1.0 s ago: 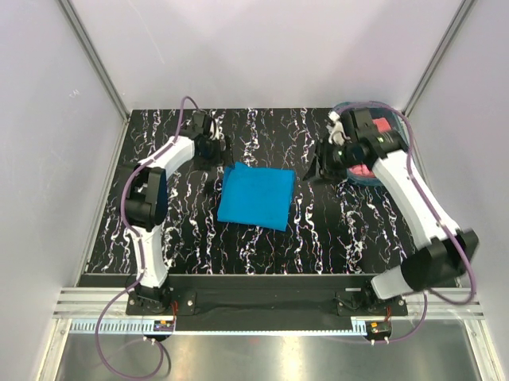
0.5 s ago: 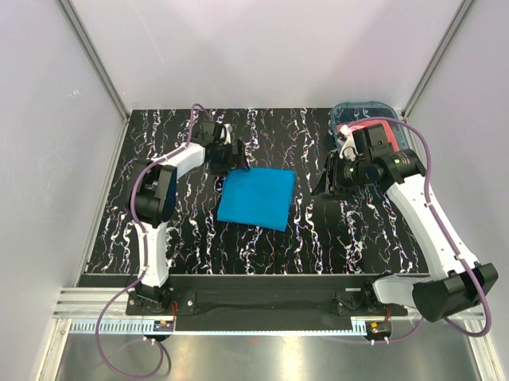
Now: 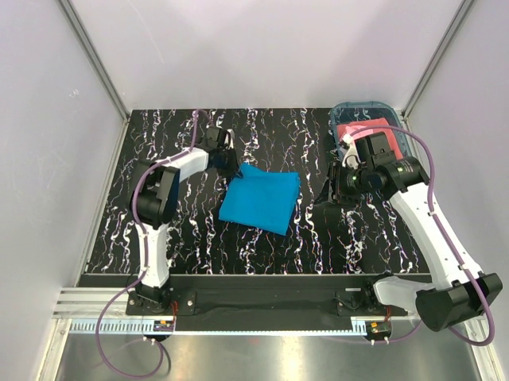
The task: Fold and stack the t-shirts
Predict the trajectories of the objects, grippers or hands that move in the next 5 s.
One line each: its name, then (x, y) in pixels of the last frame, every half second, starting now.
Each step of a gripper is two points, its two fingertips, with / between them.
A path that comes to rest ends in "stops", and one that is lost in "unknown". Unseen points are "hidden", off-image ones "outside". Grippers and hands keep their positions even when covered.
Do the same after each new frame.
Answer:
folded blue t-shirt: (260, 199) (223, 166) (196, 146) (175, 135) (162, 130) (156, 129) (154, 129) (153, 130) (151, 132) stops
robot's left gripper: (241, 176)/(241, 176) (208, 140)/(208, 140) (175, 128)/(175, 128) (149, 114)/(149, 114) (140, 112)/(140, 112) (119, 105)/(141, 101) (162, 112)/(162, 112) (183, 129)/(183, 129) (178, 135)/(178, 135) (171, 140)/(173, 137) (203, 134)/(220, 125)
robot's right gripper: (316, 203)/(325, 205) (317, 209)/(326, 211) (312, 208)/(321, 211) (303, 189)/(311, 192) (302, 183)/(311, 186) (305, 183)/(313, 186) (303, 184)/(310, 187) (303, 187)/(311, 190) (304, 186)/(312, 189) (304, 184)/(312, 187) (312, 207)/(322, 211)

